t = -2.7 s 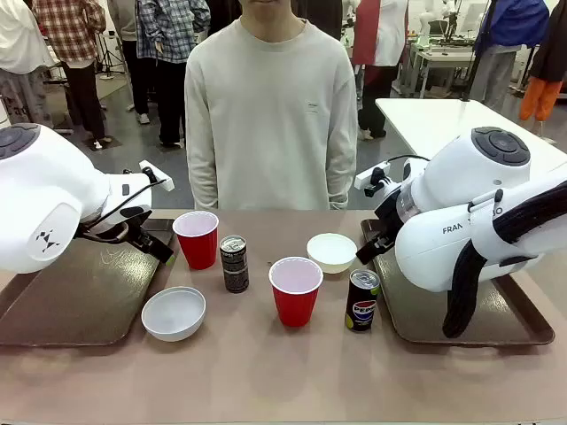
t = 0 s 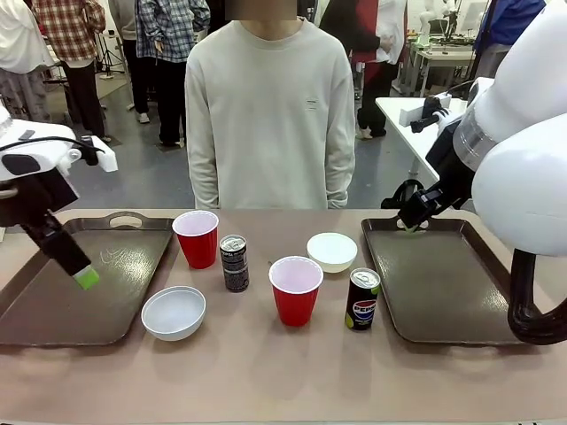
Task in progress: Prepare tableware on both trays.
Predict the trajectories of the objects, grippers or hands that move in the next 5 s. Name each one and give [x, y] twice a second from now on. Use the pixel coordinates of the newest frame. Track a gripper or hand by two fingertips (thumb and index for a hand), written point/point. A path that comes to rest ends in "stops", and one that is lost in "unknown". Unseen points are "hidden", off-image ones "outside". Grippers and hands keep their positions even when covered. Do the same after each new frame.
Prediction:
black soda can: [234, 263] [234, 263] [234, 263] [234, 263] [234, 263] [234, 263] [234, 263] [234, 263] [236, 259] [246, 241] [256, 222]
hand on the left: outside outside outside outside outside outside outside outside [245, 196]/[241, 213] [254, 200]/[252, 222] [263, 203]/[262, 231]
robot's left gripper: [95, 285]/[72, 258] [87, 278]/[59, 252] [81, 288]/[54, 262] [61, 328]/[51, 300] [15, 239]/[30, 255] outside stops
robot's right gripper: [444, 195]/[402, 216] [444, 195]/[402, 216] [457, 218]/[415, 237] [484, 295]/[444, 301] [562, 229]/[554, 196] outside outside outside outside/[535, 170] [476, 159]/[435, 163] [444, 166]/[406, 171]

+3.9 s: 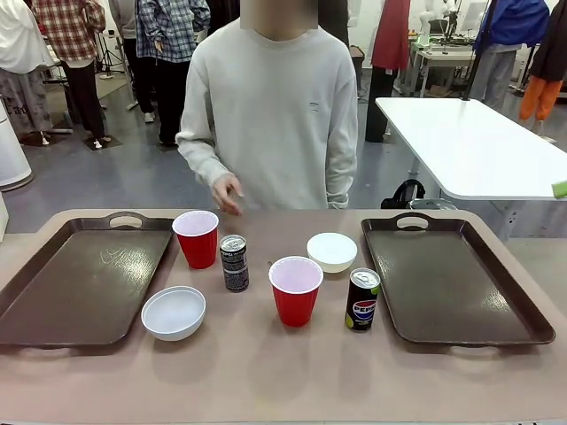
black soda can: [234, 263] [244, 245] [254, 226] [264, 174] [258, 117] [156, 173] [105, 216] [102, 230] [99, 241] stops
white bowl: [332, 252] [332, 252] [332, 252] [332, 252] [332, 252] [332, 252] [334, 249] [336, 245] [353, 235] [428, 217] [487, 244]
hand on the left: [243, 196]/[239, 212] [252, 199]/[250, 220] [261, 202]/[260, 229] [262, 161]/[275, 185] [244, 109]/[273, 124] [159, 169]/[148, 174] outside outside outside outside outside
robot's right gripper: outside/[554, 189] [492, 158]/[449, 159] [440, 168]/[403, 174] [432, 182]/[395, 188] [383, 218]/[348, 221] [375, 231]/[345, 233] [366, 248]/[346, 250] [359, 250]/[356, 250] [364, 232]/[362, 232] [474, 211]/[472, 211] [513, 239]/[511, 239]

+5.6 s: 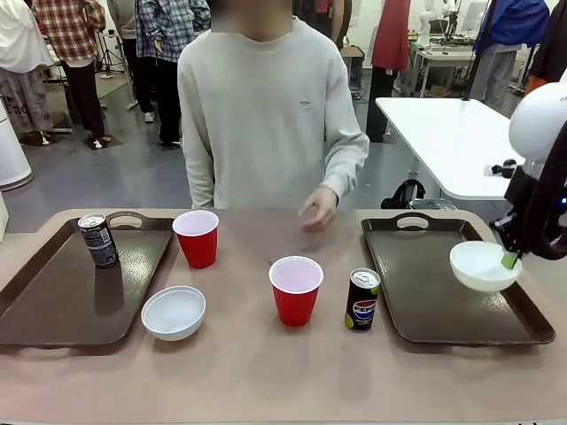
white bowl: [485, 266] [478, 284] [477, 291] stops
red plastic cup: [296, 290] [295, 290] [307, 264] [346, 214] [401, 227] [456, 239] stops
hand on the right: [299, 213]/[304, 228] [280, 269]/[324, 297] [288, 244]/[328, 274] [334, 198]/[362, 212] [387, 197]/[409, 199] [439, 197]/[456, 186] outside outside outside outside outside
robot's left gripper: outside outside outside outside outside outside outside outside outside outside [81, 243]/[57, 246]
robot's right gripper: [511, 267]/[509, 267] [504, 284]/[502, 284] [514, 286]/[485, 286] [516, 269]/[481, 269] [521, 233]/[514, 222] [558, 246]/[554, 224] outside outside outside stops

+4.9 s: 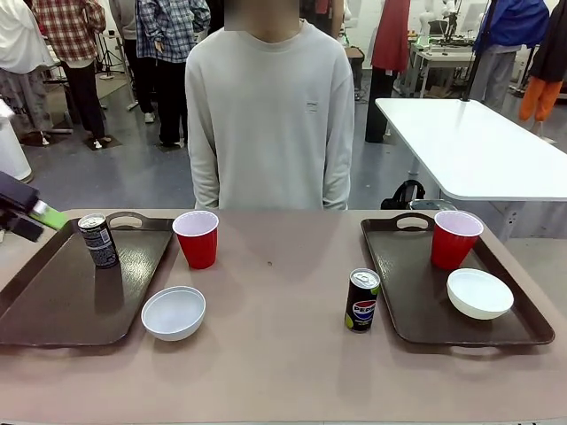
red plastic cup: [197, 239] [197, 239] [197, 239] [197, 239] [199, 234] [222, 180] [250, 123] [229, 160] [181, 201] [133, 243] [133, 243]
hand on the left: outside [219, 208]/[209, 217] [245, 201]/[242, 211] [241, 212]/[220, 222] [228, 216]/[195, 229] [222, 165]/[215, 178] [226, 111]/[248, 118] [210, 131]/[219, 140] [168, 150]/[163, 150] [127, 170]/[108, 160] outside
robot's left gripper: [66, 231]/[46, 240] [131, 278]/[101, 260] [141, 281]/[111, 260] [162, 294]/[133, 270] [120, 281]/[95, 255] [88, 286]/[63, 259] [88, 286]/[63, 259] [121, 290]/[92, 266] [115, 299]/[86, 271] [106, 301]/[78, 272] [152, 314]/[127, 288]

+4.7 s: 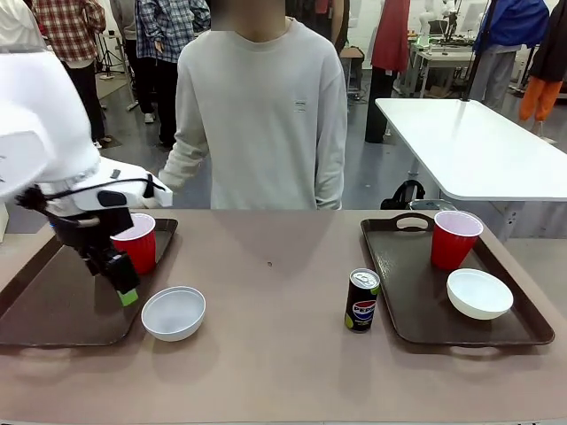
white bowl: [174, 313] [174, 313] [174, 313] [174, 313] [174, 313] [176, 312] [183, 307] [173, 296] [139, 280] [96, 272] [89, 288]
black Pepsi can: [362, 299] [362, 299] [362, 299] [362, 299] [362, 299] [362, 299] [362, 299] [314, 225] [277, 152] [277, 127] [361, 199]
hand on the right: outside outside outside outside outside [322, 214]/[331, 228] [343, 296]/[377, 311] [307, 216]/[313, 236] [283, 143]/[265, 161] [289, 122]/[262, 131] [359, 198]/[363, 201]
robot's left gripper: [125, 302]/[98, 274] [160, 319]/[135, 293] [170, 314]/[145, 289] [189, 305]/[168, 285] [183, 298]/[169, 285] [175, 302]/[168, 296] [171, 299]/[169, 297] [163, 295]/[162, 295] [120, 272]/[119, 272] [75, 270]/[73, 270] [64, 288]/[62, 288]

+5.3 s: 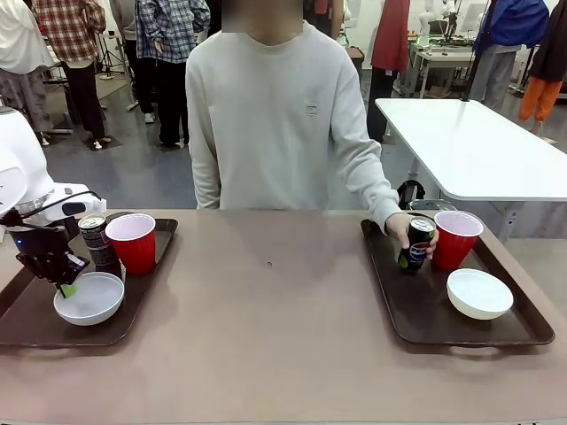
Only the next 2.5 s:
hand on the right: [406, 246]/[431, 247] [395, 213]/[411, 215] outside outside outside outside
robot's left gripper: [70, 295]/[68, 295] [86, 298]/[51, 287] [89, 281]/[58, 272] [99, 234]/[82, 239] [18, 175]/[26, 216] [0, 172]/[0, 215]

